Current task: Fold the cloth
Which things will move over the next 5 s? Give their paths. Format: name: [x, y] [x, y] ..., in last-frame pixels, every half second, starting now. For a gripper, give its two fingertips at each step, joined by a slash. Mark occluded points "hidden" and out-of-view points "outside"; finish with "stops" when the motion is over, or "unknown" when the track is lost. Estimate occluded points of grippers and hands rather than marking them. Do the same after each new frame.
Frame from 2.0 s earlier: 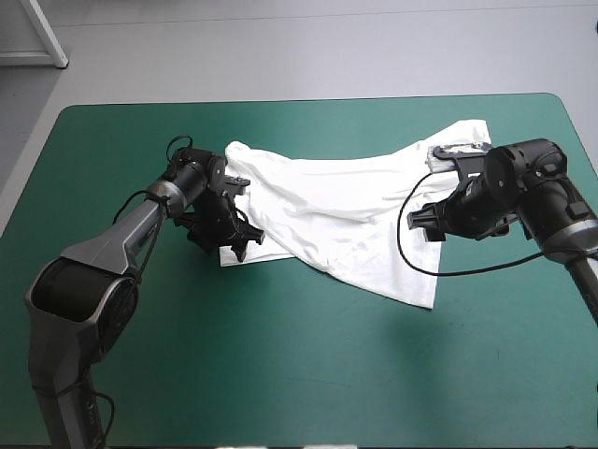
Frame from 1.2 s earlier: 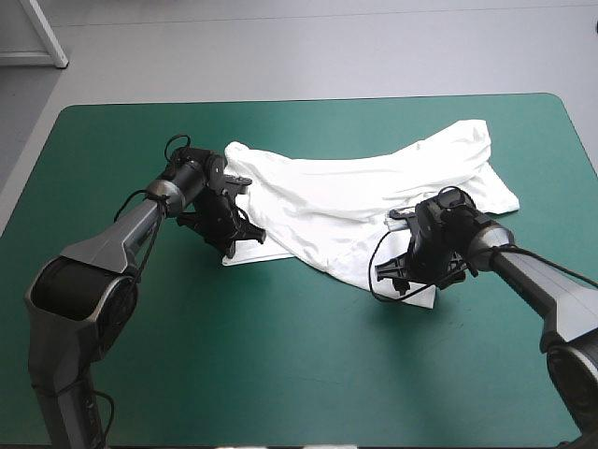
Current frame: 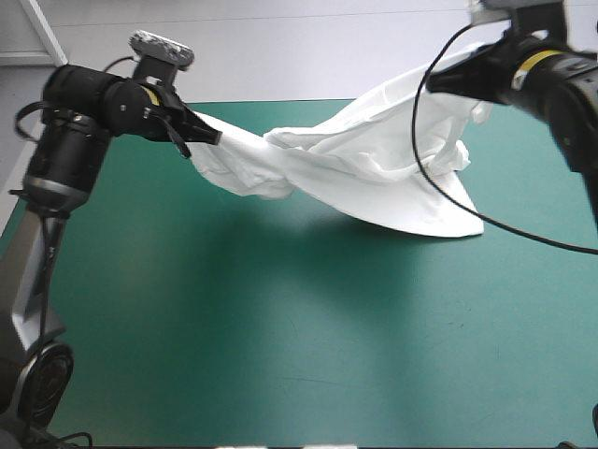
white T-shirt: [360, 154] [360, 150] [357, 175] [360, 219] [346, 218] [344, 222] stops
left gripper: [190, 132]/[197, 132] outside outside [116, 82]/[125, 84] [176, 111]/[182, 112] [193, 127]/[206, 129] [186, 150]/[214, 154] [192, 185]/[227, 190] [184, 199]/[218, 200] [207, 204]/[231, 206] [221, 203]/[225, 205]
right gripper: [477, 94]/[486, 94] outside outside outside [443, 85]/[450, 85] [428, 113]/[446, 113] [454, 131]/[492, 131] [482, 183]/[525, 182] [482, 209]/[526, 209] [474, 202]/[517, 202] [456, 174]/[494, 174]

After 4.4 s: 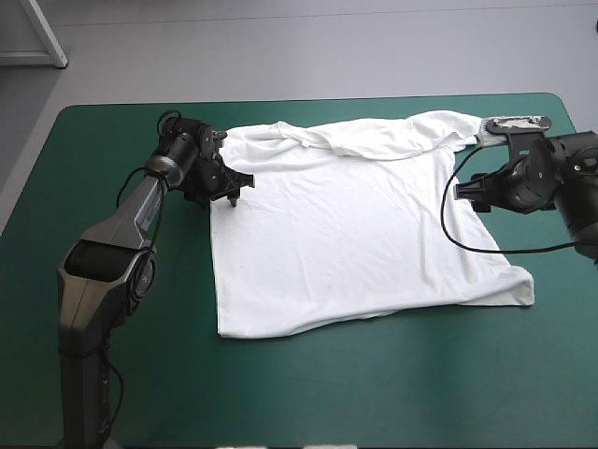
white T-shirt: [344, 222] [344, 222] [344, 222] [344, 221] [342, 208] [327, 143] [329, 127] [331, 159] [313, 104] [313, 188] [313, 234]
left gripper: [203, 205]/[234, 206] [221, 203]/[225, 205] [221, 203]/[225, 205] [220, 201]/[225, 202] [210, 175]/[216, 177] [146, 97]/[154, 98] [95, 89]/[104, 90] [136, 93]/[145, 93] [133, 85]/[141, 86] [175, 197]/[181, 199] [155, 278]/[161, 280]
right gripper: [479, 211]/[523, 212] [458, 175]/[497, 174] [449, 173]/[482, 174] [439, 173]/[466, 173] [450, 138]/[456, 139] [495, 70]/[504, 71] [526, 51]/[535, 52] [489, 73]/[497, 74] [474, 95]/[482, 96] [449, 220]/[456, 221] [448, 297]/[455, 298]

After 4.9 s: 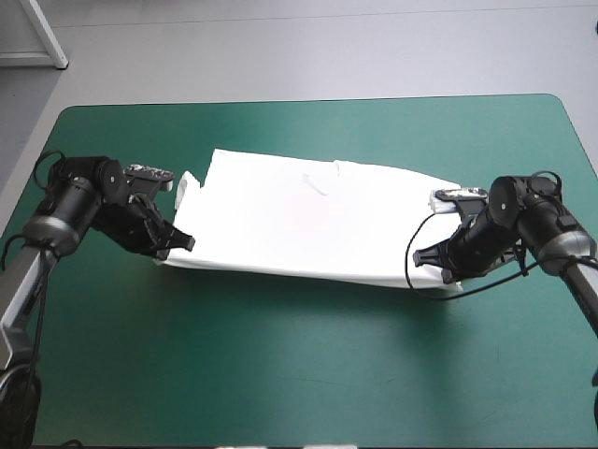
white T-shirt: [313, 220] [313, 269] [317, 278] stops
left gripper: [158, 256]/[163, 258] [149, 329]/[157, 331] [147, 312]/[176, 315] [149, 247]/[164, 235] [154, 249]/[165, 242] [160, 250]/[166, 249] [183, 233]/[188, 232] [232, 252]/[239, 252] [240, 256]/[256, 253] [205, 249]/[226, 238] [194, 247]/[215, 236]
right gripper: [446, 281]/[452, 282] [454, 335]/[463, 335] [444, 308]/[483, 307] [462, 303]/[503, 301] [462, 302]/[502, 301] [462, 301]/[502, 301] [459, 293]/[498, 294] [459, 290]/[498, 291] [471, 292]/[507, 293] [477, 306]/[510, 310] [471, 303]/[488, 306]

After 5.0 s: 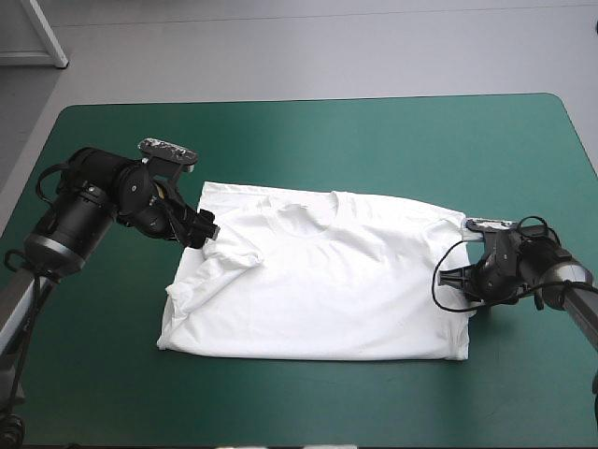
white T-shirt: [320, 278] [321, 279] [320, 280] [320, 280] [320, 280] [320, 280] [322, 280] [322, 280] [324, 277] [328, 254] [334, 228]
left gripper: [194, 247]/[215, 237] [196, 242]/[217, 232] [198, 241]/[218, 231] [195, 245]/[216, 235] [180, 293]/[200, 283] [170, 337]/[195, 339] [182, 345]/[192, 347] [185, 345]/[192, 346] [187, 332]/[193, 333] [188, 285]/[194, 287] [199, 210]/[204, 212]
right gripper: [470, 303]/[488, 306] [487, 306]/[496, 308] [450, 305]/[456, 306] [426, 301]/[454, 300] [449, 315]/[492, 314] [463, 352]/[507, 351] [450, 353]/[491, 353] [437, 357]/[471, 357] [443, 358]/[454, 357] [454, 304]/[461, 304] [445, 232]/[451, 233]

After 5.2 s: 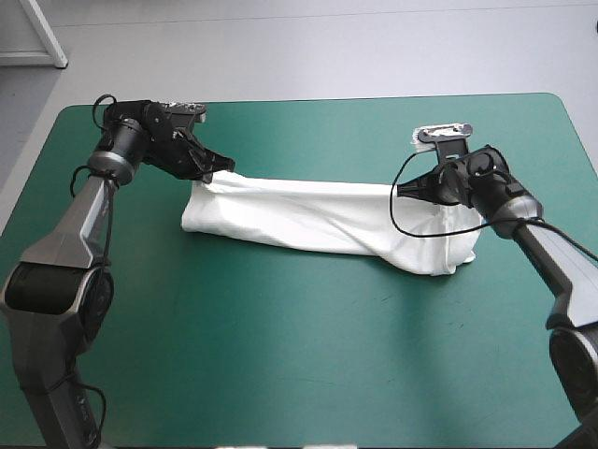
white T-shirt: [336, 219] [336, 218] [336, 218] [336, 218] [334, 218] [333, 218] [326, 210] [318, 198] [311, 189] [309, 186] [291, 189]
left gripper: [204, 180]/[209, 181] [205, 169]/[219, 171] [207, 159]/[229, 161] [231, 169]/[252, 172] [270, 193]/[284, 196] [309, 218]/[316, 221] [318, 223]/[323, 225] [326, 222]/[331, 225] [329, 213]/[334, 215] [297, 176]/[303, 177] [208, 221]/[214, 221]
right gripper: [439, 204]/[446, 205] [443, 196]/[461, 197] [446, 188]/[476, 189] [441, 193]/[477, 196] [431, 207]/[467, 213] [421, 221]/[458, 230] [416, 208]/[434, 210] [401, 168]/[408, 169] [380, 137]/[387, 138] [377, 132]/[383, 133] [320, 139]/[326, 140]

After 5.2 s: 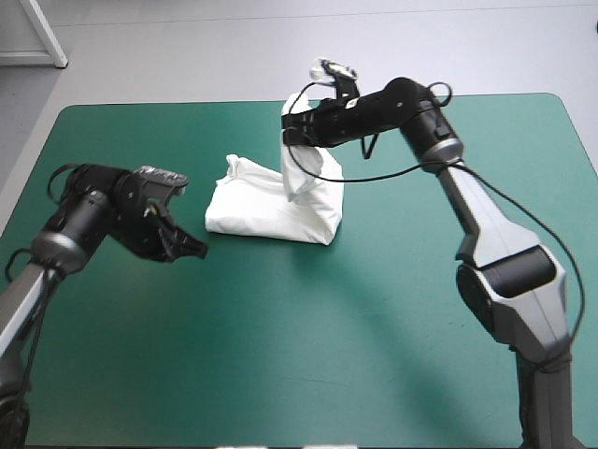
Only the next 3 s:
white T-shirt: [280, 192] [268, 196] [255, 200] [255, 200] [257, 201] [324, 207] [456, 208]
left gripper: [167, 259]/[174, 260] [152, 282]/[159, 283] [137, 305]/[144, 306] stops
right gripper: [287, 143]/[293, 144] [277, 145]/[297, 146] [268, 147]/[301, 150] [291, 187]/[309, 188] [313, 216]/[319, 215] [394, 209]/[399, 209] [528, 224]/[534, 224]

